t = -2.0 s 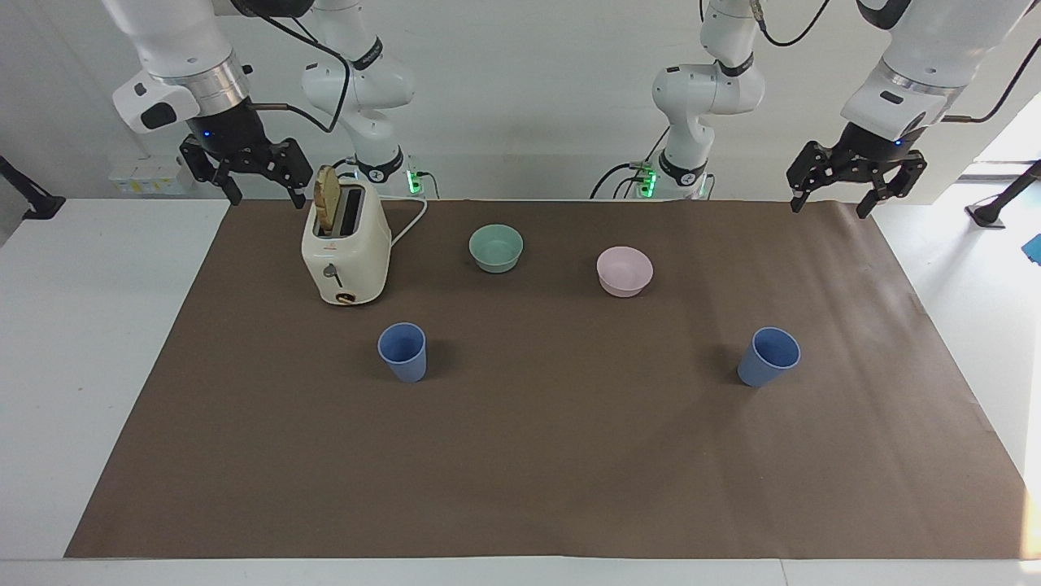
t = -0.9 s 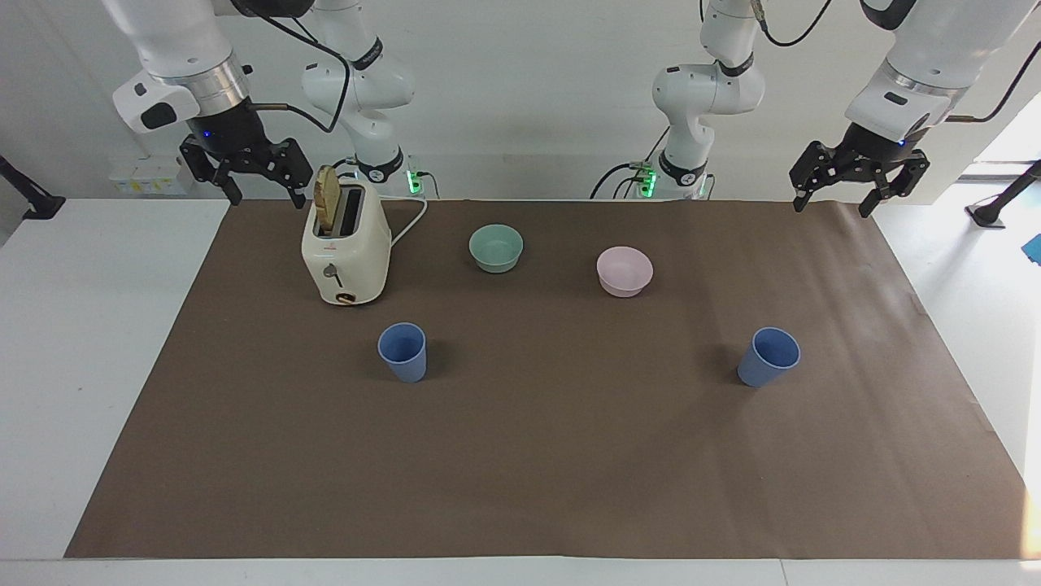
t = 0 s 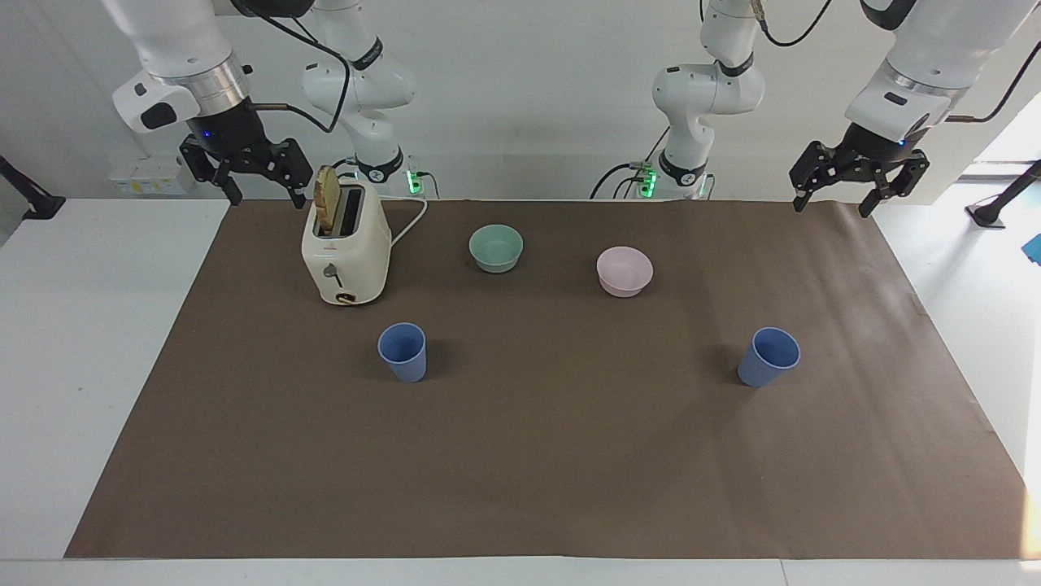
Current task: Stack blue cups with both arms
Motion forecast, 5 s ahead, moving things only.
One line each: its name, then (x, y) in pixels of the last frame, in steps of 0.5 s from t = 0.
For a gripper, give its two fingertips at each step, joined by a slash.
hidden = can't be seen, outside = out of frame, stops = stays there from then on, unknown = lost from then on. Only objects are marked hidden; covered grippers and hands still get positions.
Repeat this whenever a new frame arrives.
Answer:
blue cup: (769, 356) (769, 356) (769, 356) (769, 356) (769, 356) (769, 356) (769, 356) (769, 356) (769, 356) (768, 356) (734, 358)
robot's left gripper: (801, 207)/(863, 212) (801, 207)/(863, 212) (801, 207)/(862, 212) (801, 207)/(862, 212) (810, 212)/(871, 216) (807, 254)/(862, 258) (778, 292)/(827, 296) (771, 325)/(819, 328) (773, 337)/(821, 340) (776, 351)/(803, 352) (772, 356)/(774, 356)

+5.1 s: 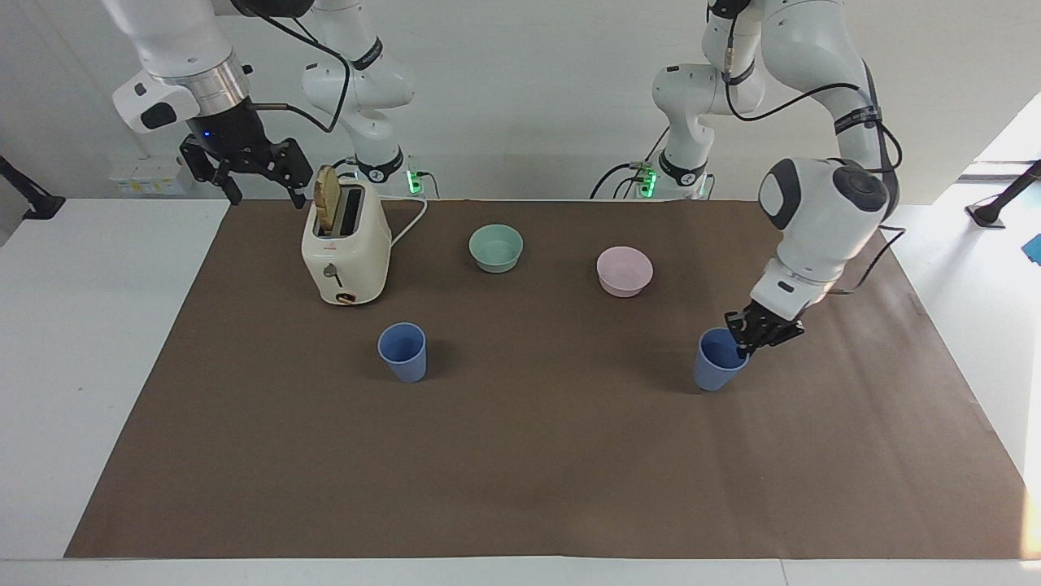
blue cup: (721, 358) (600, 338) (560, 325) stops
blue cup: (403, 352) (403, 352) (403, 352) (403, 352) (403, 352) (403, 352) (403, 352) (403, 351) (403, 350) (422, 334) (485, 304)
robot's left gripper: (744, 356)/(746, 356) (610, 333)/(612, 333) (569, 319)/(579, 319) (571, 319)/(616, 321) (684, 292)/(737, 296) (766, 265)/(824, 271) (777, 234)/(834, 241) (787, 228)/(844, 234) (793, 225)/(849, 230) (797, 216)/(854, 220) (797, 214)/(854, 218)
robot's right gripper: (239, 201)/(298, 205) (239, 201)/(298, 205) (239, 201)/(298, 205) (240, 202)/(299, 205) (286, 248)/(342, 247) (322, 317)/(372, 317) (342, 346)/(389, 346) (363, 352)/(400, 350) (384, 353)/(386, 353) (401, 334)/(403, 334) (462, 303)/(464, 303)

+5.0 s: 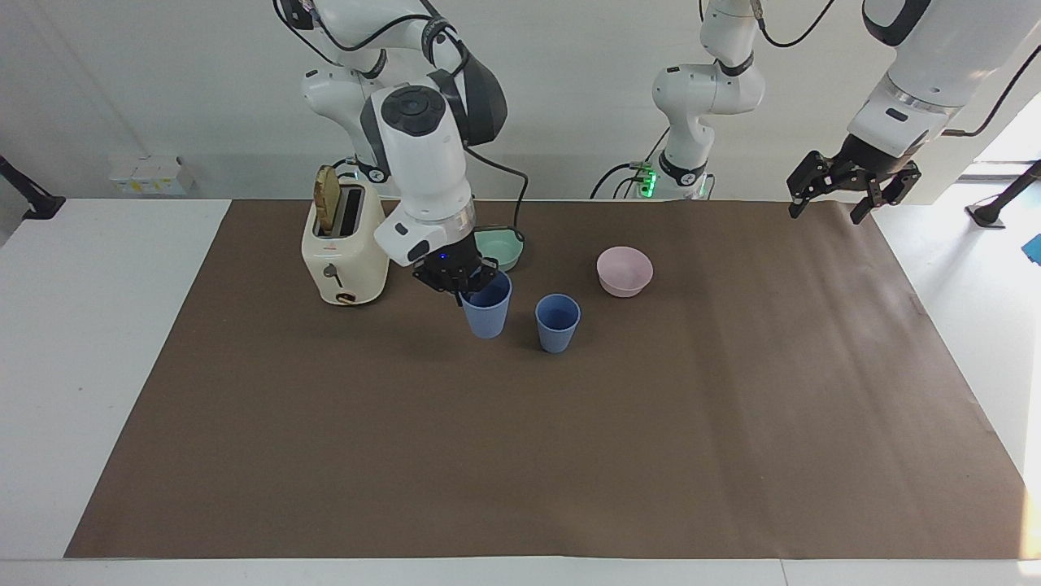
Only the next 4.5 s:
blue cup: (485, 304) (543, 285) (556, 286) (558, 293) (558, 306) (558, 317) stops
robot's right gripper: (462, 303)/(464, 303) (521, 284)/(523, 284) (533, 286)/(535, 286) (536, 293)/(538, 293) (537, 302)/(539, 302) (521, 302)/(556, 301) (487, 288)/(537, 289) (385, 248)/(441, 255) (319, 228)/(376, 235) (270, 231)/(328, 238)

